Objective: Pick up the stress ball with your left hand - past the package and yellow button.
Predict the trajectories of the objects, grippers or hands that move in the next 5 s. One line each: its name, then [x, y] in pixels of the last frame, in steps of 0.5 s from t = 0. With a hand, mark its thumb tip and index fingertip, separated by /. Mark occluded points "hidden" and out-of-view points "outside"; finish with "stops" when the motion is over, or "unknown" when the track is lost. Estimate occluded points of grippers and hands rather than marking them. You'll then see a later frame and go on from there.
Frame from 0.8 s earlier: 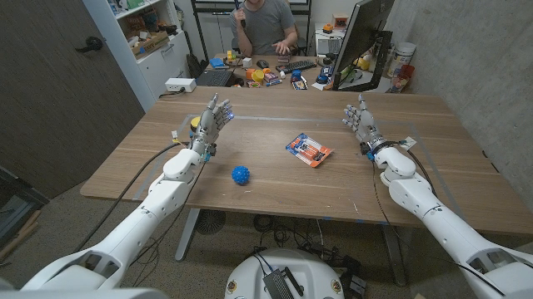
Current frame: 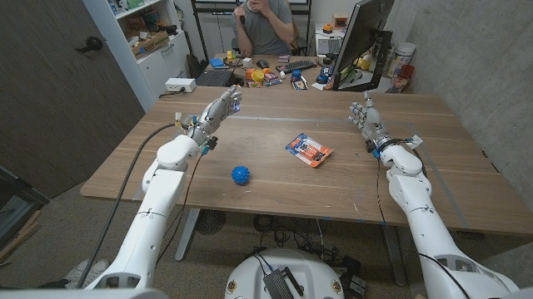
left robot hand: [234, 86]/[240, 91] [238, 110]/[244, 100] [242, 134]/[249, 110] [245, 151]/[253, 121] [246, 160]/[256, 133] [246, 168]/[256, 143] [244, 175]/[253, 153] [242, 183]/[250, 163] [235, 180]/[245, 165] [232, 177]/[244, 166] [234, 173]/[246, 165]
right robot hand: [366, 92]/[353, 104] [364, 93]/[351, 104] [362, 93]/[349, 104] [360, 94]/[348, 104] [360, 93]/[349, 104] [360, 92]/[350, 103] [361, 90]/[352, 99] [361, 88]/[354, 96] [365, 87]/[357, 95] stops

